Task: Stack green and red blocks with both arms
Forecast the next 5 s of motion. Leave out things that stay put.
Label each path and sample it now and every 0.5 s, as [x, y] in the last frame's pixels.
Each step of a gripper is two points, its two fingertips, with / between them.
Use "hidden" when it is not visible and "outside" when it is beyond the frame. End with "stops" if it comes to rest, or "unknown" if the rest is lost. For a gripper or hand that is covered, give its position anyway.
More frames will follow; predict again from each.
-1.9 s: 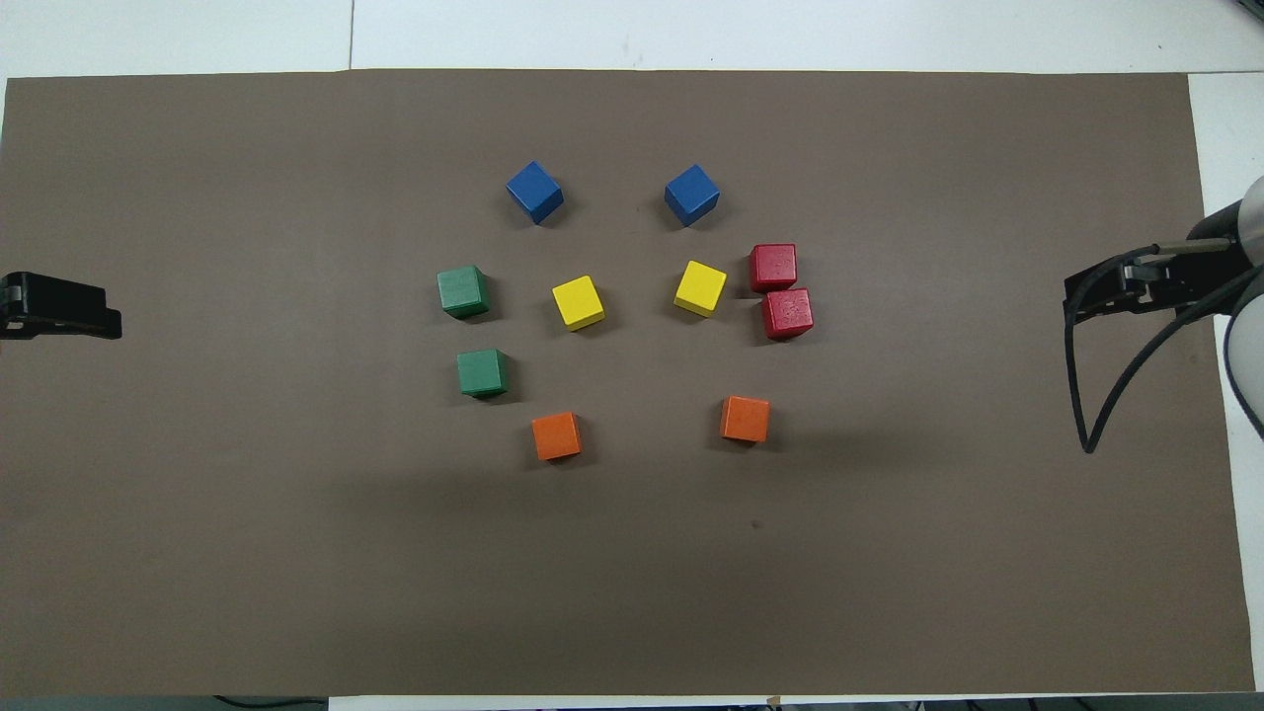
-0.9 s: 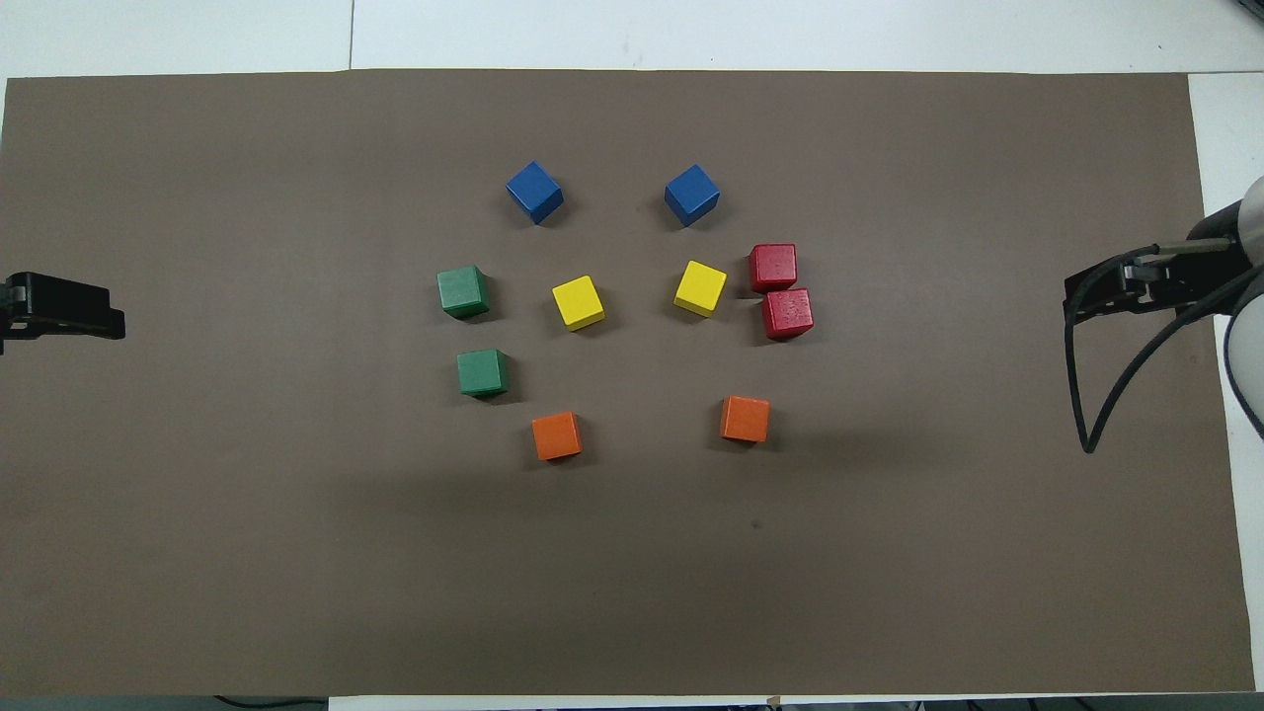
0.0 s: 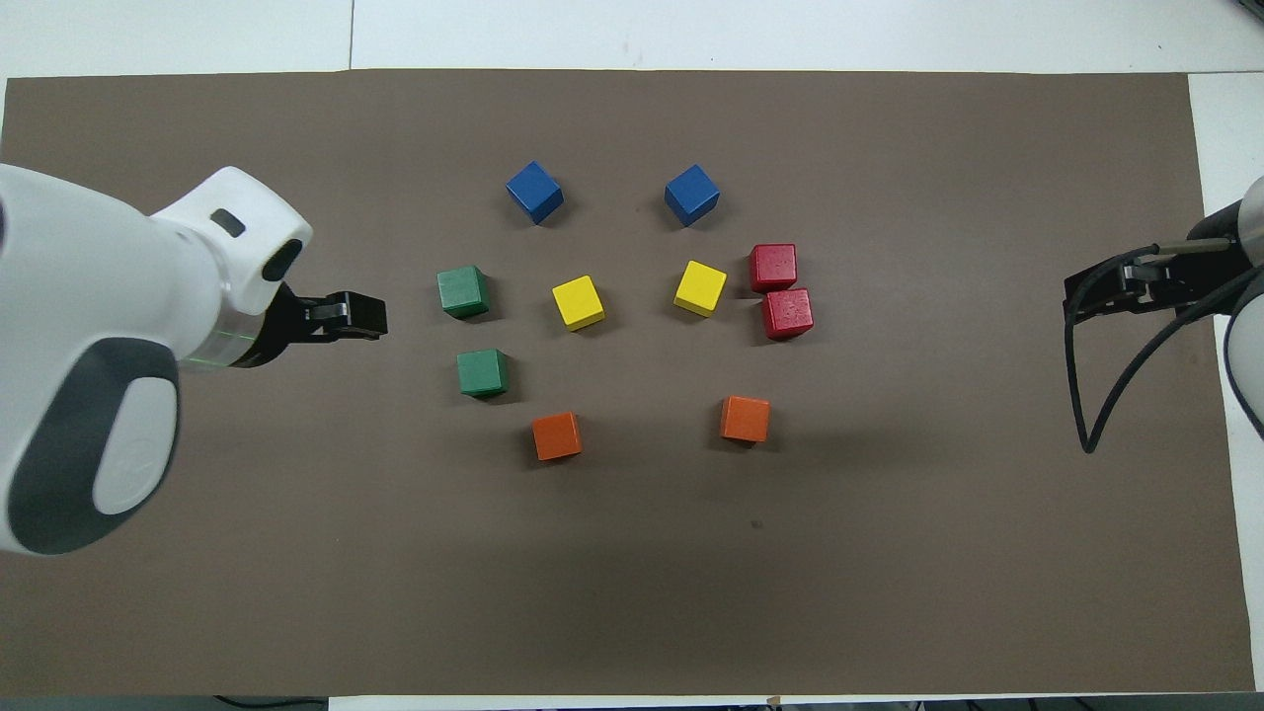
green block: [480, 373] [480, 373] [480, 373] [480, 373] [480, 373] [485, 373] [490, 373] [443, 349] [283, 335] [139, 358] [137, 386]
robot's left gripper: [369, 325]/[274, 336] [457, 334]/[378, 346] [491, 345]/[417, 358] [509, 357]/[438, 370] [528, 367]/[460, 379] [525, 362]/[458, 373] [512, 366]/[472, 370] [488, 347]/[448, 352] [309, 318]/[261, 324] [115, 360]/[67, 361] [171, 384]/[128, 384]
robot's right gripper: [1179, 311]/[1073, 312] [1179, 311]/[1073, 312] [1179, 311]/[1073, 312] [1179, 311]/[1073, 312] [1179, 311]/[1073, 312] [1179, 311]/[1073, 312] [1178, 296]/[1072, 297] [1067, 287]/[968, 290] [929, 286]/[844, 285] [887, 298]/[810, 296] [859, 315]/[785, 317]

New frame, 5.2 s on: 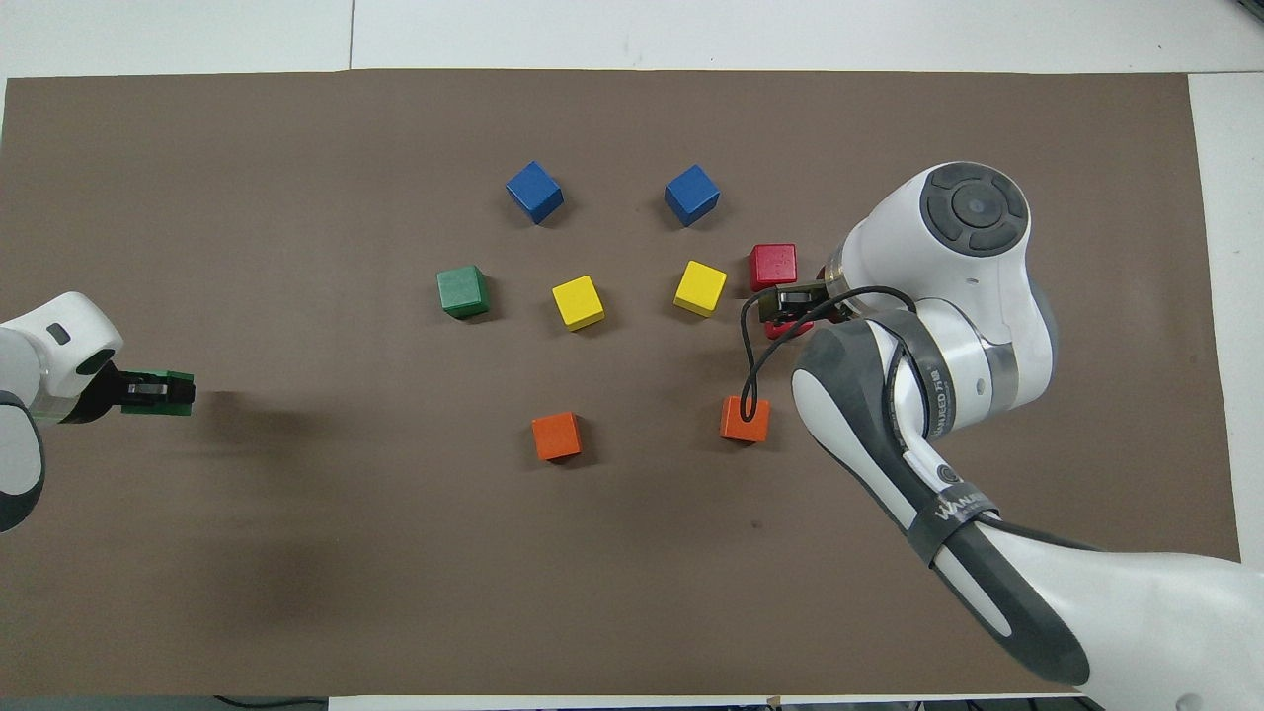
green block: [158, 393] [178, 401] [188, 407] stops
red block: [788, 314] [788, 314] [788, 314] [788, 314] hidden [964, 245] [1008, 284] [996, 297] stops
robot's left gripper: [184, 390]/[141, 389] [202, 398]/[162, 396] [210, 404]/[171, 404] [213, 405]/[173, 405] [216, 403]/[161, 401] [165, 346]/[89, 341] [172, 290]/[88, 283] [219, 271]/[132, 261] [327, 237]/[244, 236] [414, 237]/[337, 237] [443, 248]/[370, 245]
robot's right gripper: [855, 314]/[781, 316] [830, 307]/[760, 311] [823, 304]/[756, 308] [822, 309]/[760, 312] [845, 293]/[803, 294] [1045, 245]/[1001, 250] [1034, 280]/[993, 286] [1019, 294]/[980, 302] [1014, 300]/[975, 307] [1013, 297]/[974, 305] [1034, 292]/[967, 305]

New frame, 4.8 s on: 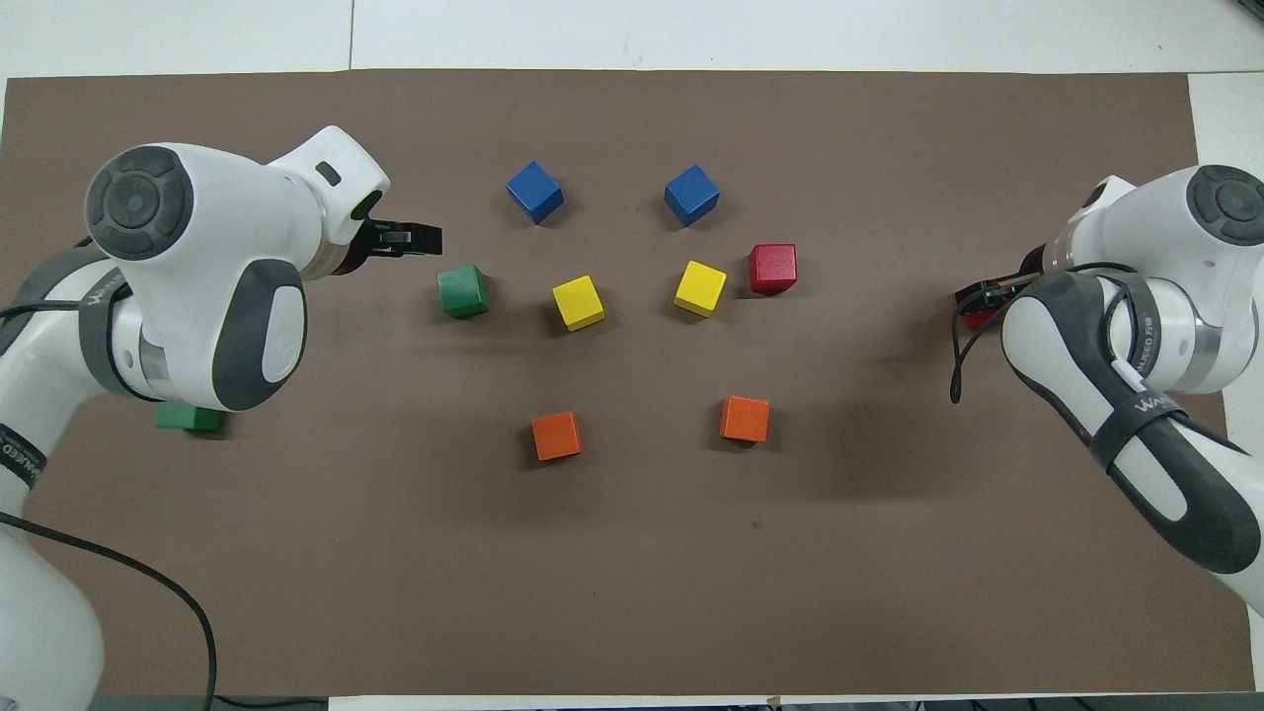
green block: [462, 292] [462, 292] [462, 292] [462, 292] [462, 292] [462, 292] [461, 293] [442, 286] [362, 276] [230, 319] [133, 355]
red block: [772, 267] [772, 267] [772, 267] [772, 267] [772, 267] hidden hidden [896, 241] [1071, 267] [1050, 284] [1033, 296]
robot's left gripper: [427, 240]/[352, 240] [463, 261]/[393, 258] [473, 260]/[403, 271] [490, 267]/[421, 278] [486, 269]/[417, 279] [489, 271]/[421, 283] [486, 273]/[425, 283] [474, 275]/[435, 279] [366, 244]/[320, 248] [151, 300]/[104, 295] [163, 355]/[118, 351]
robot's right gripper: [1028, 295]/[966, 306] [1080, 272]/[1005, 286] [1026, 224]/[938, 235] [881, 232]/[802, 235] [838, 231]/[764, 229] [813, 259]/[744, 255] [800, 276]/[760, 274] [973, 244]/[922, 247] [1096, 272]/[1049, 282] [1057, 299]/[1014, 309] [1048, 299]/[1005, 309]

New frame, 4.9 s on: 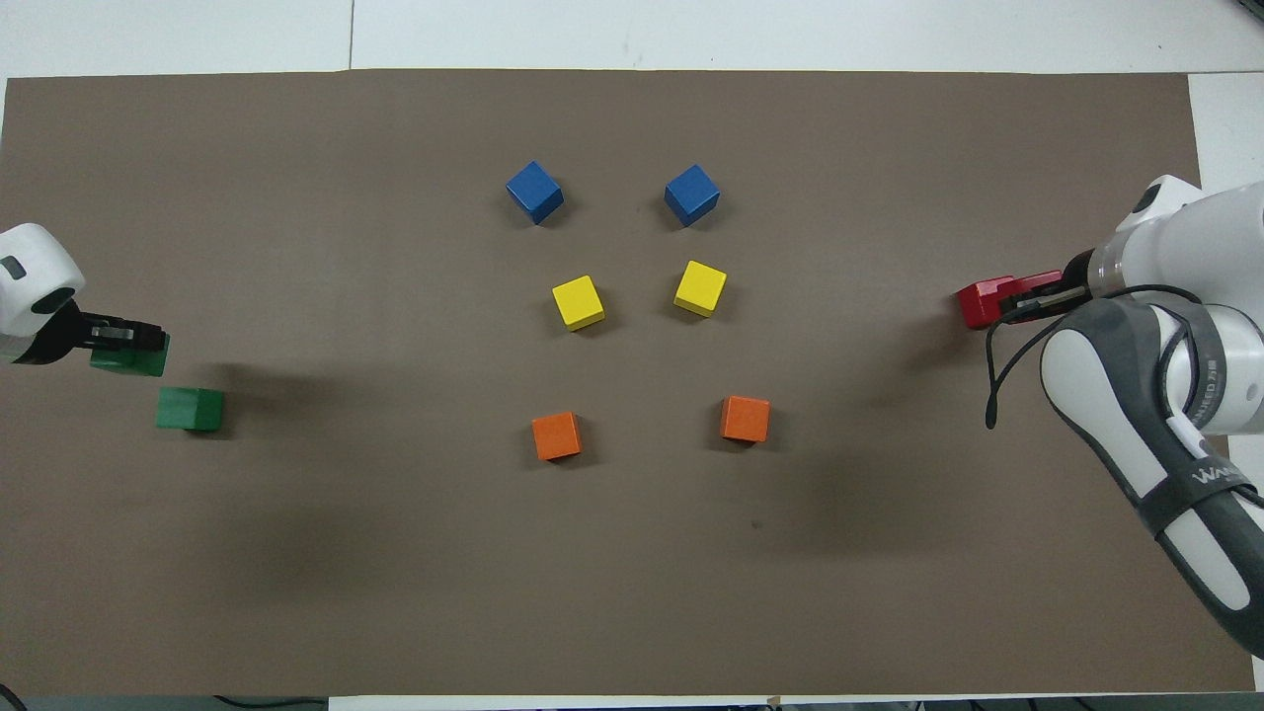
green block: [130, 352] [150, 379] [154, 390] [158, 399] stops
robot's left gripper: [160, 351]/[116, 347] [169, 368]/[124, 365] [175, 381]/[132, 379] [179, 385]/[136, 383] [188, 389]/[116, 381] [110, 337]/[24, 325] [104, 305]/[8, 300] [99, 295]/[3, 298] [107, 288]/[6, 297] [101, 299]/outside [94, 299]/outside
robot's right gripper: [1049, 298]/[1006, 308] [1036, 300]/[994, 308] [1032, 302]/[991, 310] [1034, 301]/[993, 309] [1036, 301]/[991, 309] [1055, 295]/[984, 308] [1138, 289]/[1051, 304] [1200, 350]/[1097, 367] [1185, 359]/[1082, 370] [1183, 344]/[1082, 354] [1184, 337]/[1083, 348]

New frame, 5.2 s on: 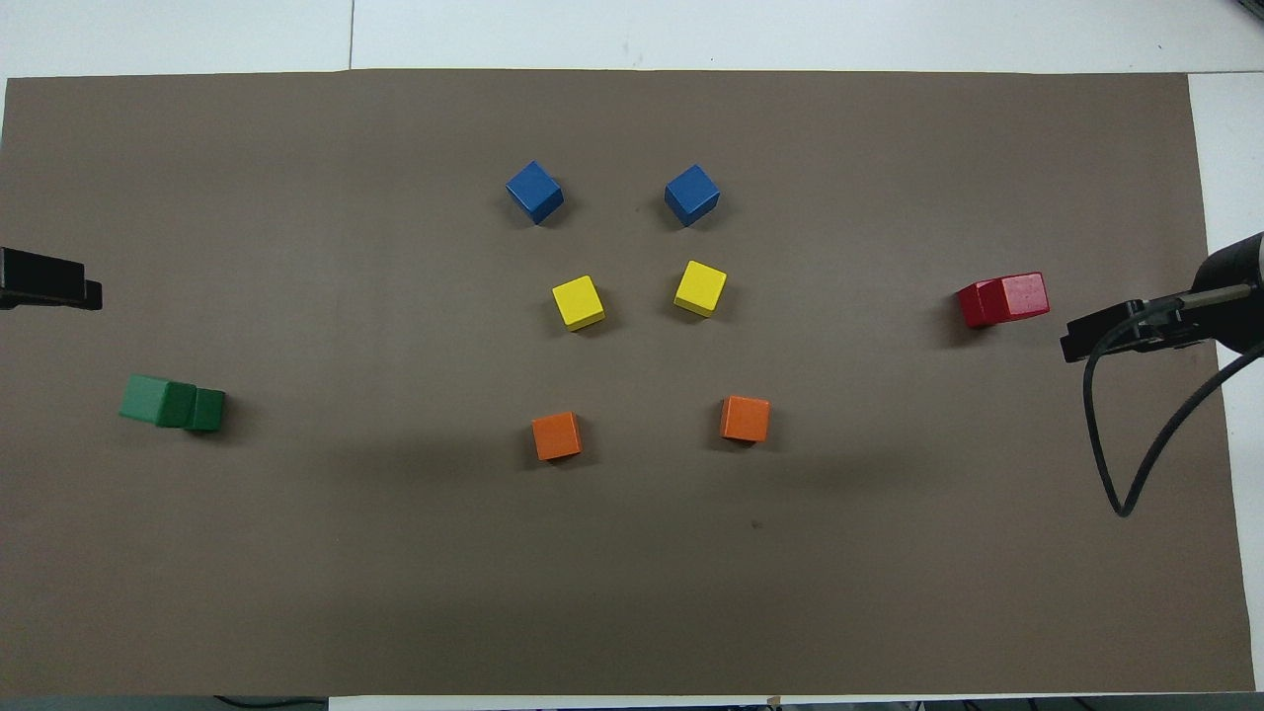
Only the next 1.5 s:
robot's left gripper: [86, 295]/outside [83, 318]/outside stops
robot's right gripper: [1173, 336]/[1072, 349] [1193, 337]/[1092, 347] [1191, 340]/[1090, 351] [1215, 338]/[1110, 348]

